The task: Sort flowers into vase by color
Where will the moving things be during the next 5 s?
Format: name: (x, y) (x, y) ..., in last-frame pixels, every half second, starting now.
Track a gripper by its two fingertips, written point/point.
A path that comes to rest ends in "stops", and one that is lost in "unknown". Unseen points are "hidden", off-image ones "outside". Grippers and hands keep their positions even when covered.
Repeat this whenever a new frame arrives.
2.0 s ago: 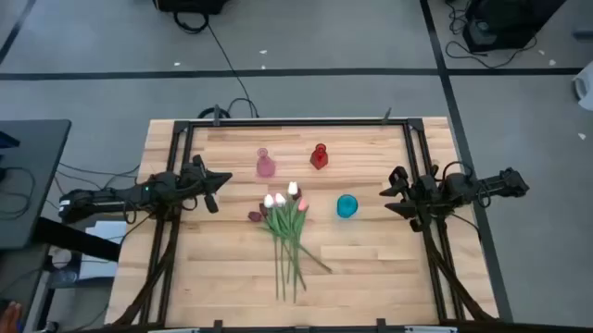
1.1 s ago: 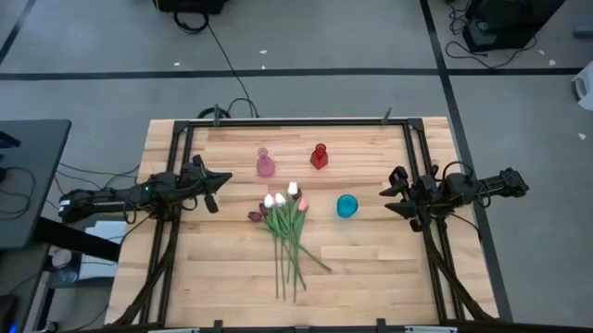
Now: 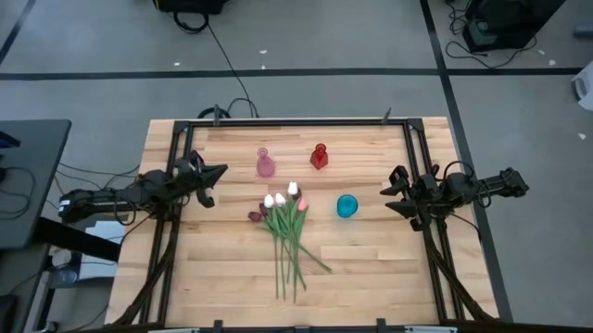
white tulip: (277, 235) (277, 235) (277, 235) (277, 235) (277, 235) (277, 235) (277, 235) (277, 235) (277, 235) (285, 235) (279, 214)
robot's left gripper: (228, 167)/(228, 168) (222, 159)/(223, 159) (220, 156)/(220, 156) (249, 168)/(249, 168) (264, 190)/(264, 191) (267, 232)/(267, 233) (279, 244)/(280, 244) (274, 236)/(281, 237) (279, 236)/(285, 236) (285, 235)/(286, 235) (278, 212)/(278, 212)
robot's right gripper: (386, 202)/(381, 192) (395, 189)/(390, 179) (380, 185)/(378, 176) (370, 173)/(371, 163) (365, 170)/(368, 161) (359, 163)/(363, 152) (356, 155)/(361, 145) stops

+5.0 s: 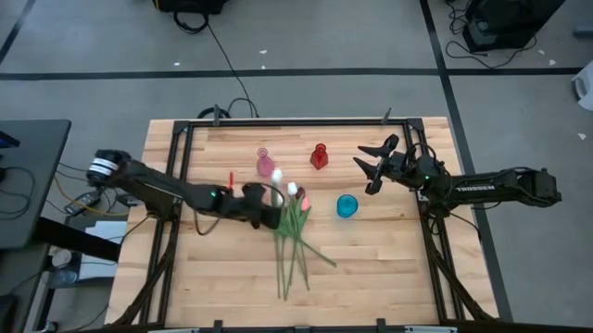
white tulip: (279, 214) (265, 148) (258, 136) (253, 130) (256, 145) stops
robot's left gripper: (278, 212)/(278, 212) (268, 148)/(269, 148) (243, 121)/(243, 121) (260, 131)/(261, 131) (254, 152)/(260, 158) (247, 152)/(254, 160) (278, 230)/(282, 238) (293, 242)/(300, 245) (290, 241)/(298, 242) (289, 231)/(296, 233) (291, 232)/(295, 233)

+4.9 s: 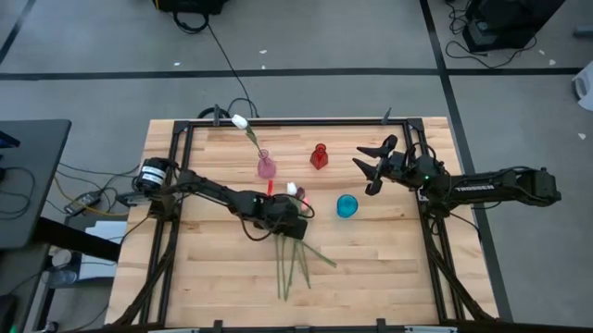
white tulip: (295, 237) (298, 231) (285, 197) (273, 168) (273, 156) (274, 151) (267, 145) (266, 143) stops
robot's left gripper: (290, 231)/(295, 232) (297, 228)/(298, 228) (290, 197)/(291, 197) (275, 154)/(276, 155) (280, 141)/(280, 141) (280, 138)/(280, 138) (271, 141)/(272, 141) (260, 142)/(266, 146) (269, 163)/(274, 172) (294, 216)/(299, 223) (299, 216)/(306, 221)

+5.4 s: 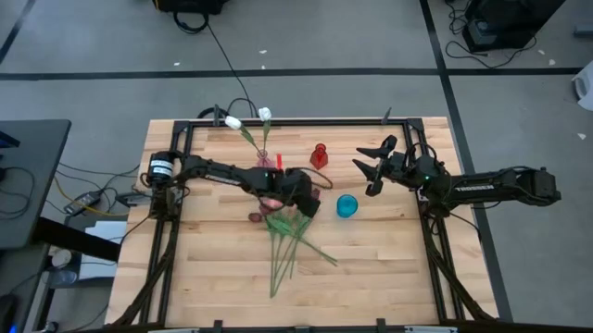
white tulip: (250, 142) (250, 142) (250, 142) (250, 142) (250, 142) (250, 142) (250, 142) (250, 142) (250, 142) (245, 142) (234, 142)
white tulip: (265, 140) (265, 140) (265, 140) (265, 140) (265, 140) (265, 140) (265, 140) (265, 140) (265, 140) (259, 140) (247, 141)
white tulip: (298, 227) (299, 227) (299, 227) (300, 226) (299, 211) (294, 181) (284, 154) (278, 157) (266, 153) (258, 149) (252, 149)
pink glass vase: (266, 166) (266, 166) (266, 166) (266, 166) (266, 166) (266, 166) (266, 166) (266, 166) (265, 166) (259, 166) (250, 167)
robot's left gripper: (302, 198)/(310, 202) (305, 199)/(310, 203) (301, 198)/(307, 202) (300, 198)/(306, 202) (309, 192)/(310, 193) (302, 145)/(303, 146) (302, 135)/(303, 136) (295, 138)/(296, 139) (277, 134)/(278, 135) (269, 133)/(270, 134) (264, 133)/(270, 138)

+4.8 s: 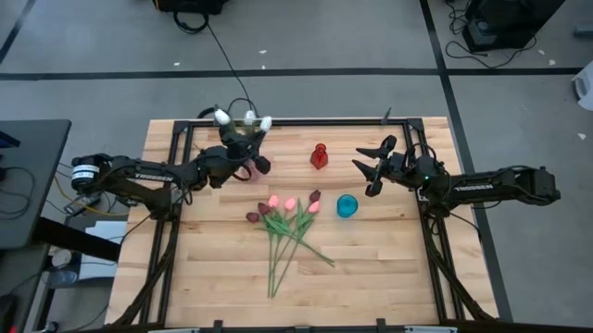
dark red tulip: (296, 229) (296, 229) (296, 229) (296, 229) (296, 229) (296, 229) (296, 229) (296, 229) (293, 226) (288, 220) (298, 197)
robot's left gripper: (265, 132)/(267, 133) (257, 135)/(264, 140) (252, 135)/(261, 142) (244, 130)/(258, 144) (263, 150)/(273, 168) (287, 199)/(294, 215) (300, 214)/(308, 225) (300, 210)/(308, 219) (299, 209)/(307, 218) (302, 209)/(303, 210) (310, 184)/(310, 184)

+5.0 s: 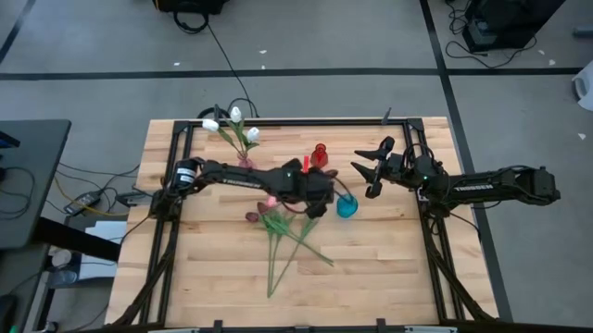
dark red tulip: (298, 197) (323, 170) (322, 175) (320, 156) (322, 141) (326, 152) (324, 143) (322, 135) (320, 127) (323, 122) (323, 121)
robot's left gripper: (310, 184)/(310, 184) (334, 160)/(335, 160) (338, 165)/(339, 165) (335, 141)/(335, 141) (336, 125)/(336, 126) (337, 134)/(337, 134) (332, 113)/(333, 114) (334, 115)/(335, 115) (321, 116)/(323, 117) (321, 126)/(331, 132) (316, 169)/(325, 175)
robot's right gripper: (352, 162)/(355, 152) (359, 164)/(362, 154) (372, 185)/(371, 173) (367, 174)/(368, 163) stops

